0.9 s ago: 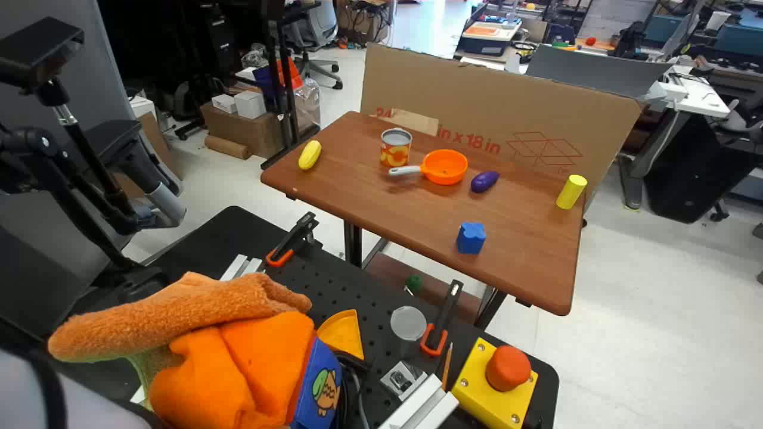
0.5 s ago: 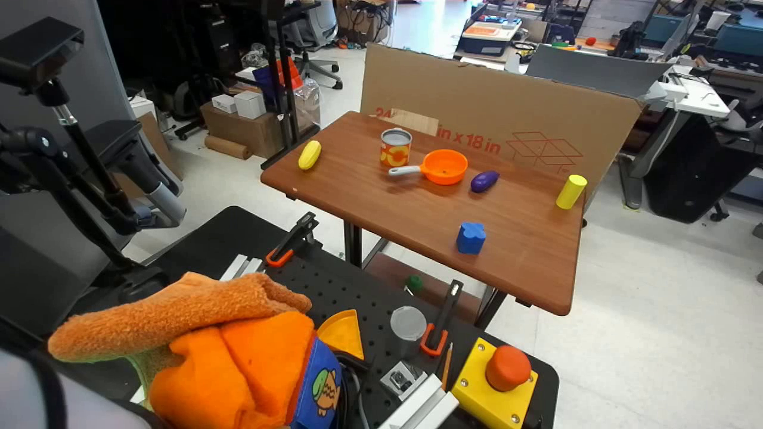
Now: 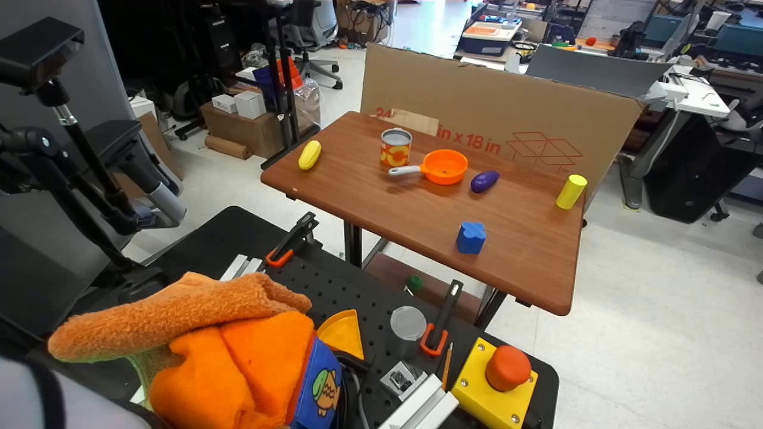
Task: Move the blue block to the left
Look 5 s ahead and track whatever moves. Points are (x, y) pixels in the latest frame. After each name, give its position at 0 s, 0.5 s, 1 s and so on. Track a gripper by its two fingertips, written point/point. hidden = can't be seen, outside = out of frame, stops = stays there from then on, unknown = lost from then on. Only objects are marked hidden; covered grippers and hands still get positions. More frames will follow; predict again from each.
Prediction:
blue block: (471, 238) (471, 238) (471, 238) (471, 238) (472, 239) (474, 239) (445, 229) (390, 209) (335, 184) stops
robot gripper: outside (385, 57)/(463, 76) (417, 115)/(489, 135) (451, 178)/(517, 197) (455, 205)/(510, 220) (458, 230)/(500, 241) (431, 233)/(463, 240) (378, 216)/(402, 219) (323, 191)/(346, 194) (313, 192)/(354, 200) (283, 181)/(332, 198)

